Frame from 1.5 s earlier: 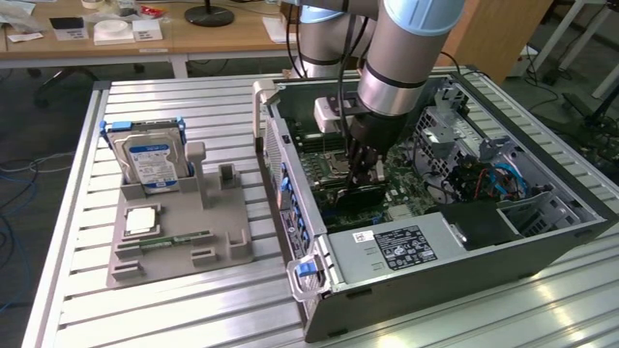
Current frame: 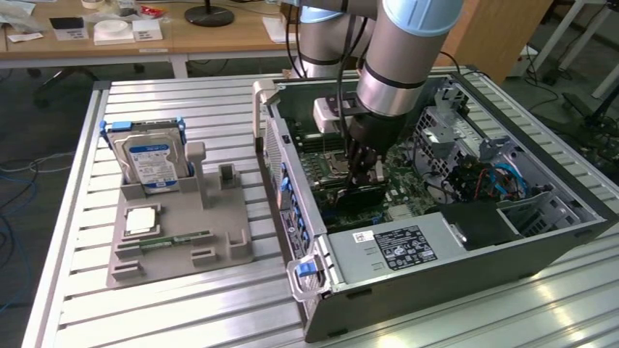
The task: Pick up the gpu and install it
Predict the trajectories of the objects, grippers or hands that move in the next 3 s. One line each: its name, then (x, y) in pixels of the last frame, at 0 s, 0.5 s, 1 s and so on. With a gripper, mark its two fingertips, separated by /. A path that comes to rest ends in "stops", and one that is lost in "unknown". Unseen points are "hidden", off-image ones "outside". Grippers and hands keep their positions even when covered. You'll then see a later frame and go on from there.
gripper: (351, 186)/(351, 187) (351, 185)/(351, 186) (352, 181)/(352, 181) (354, 176)/(354, 176) (355, 171)/(356, 171) (357, 168)/(357, 168) (358, 164)/(358, 164)

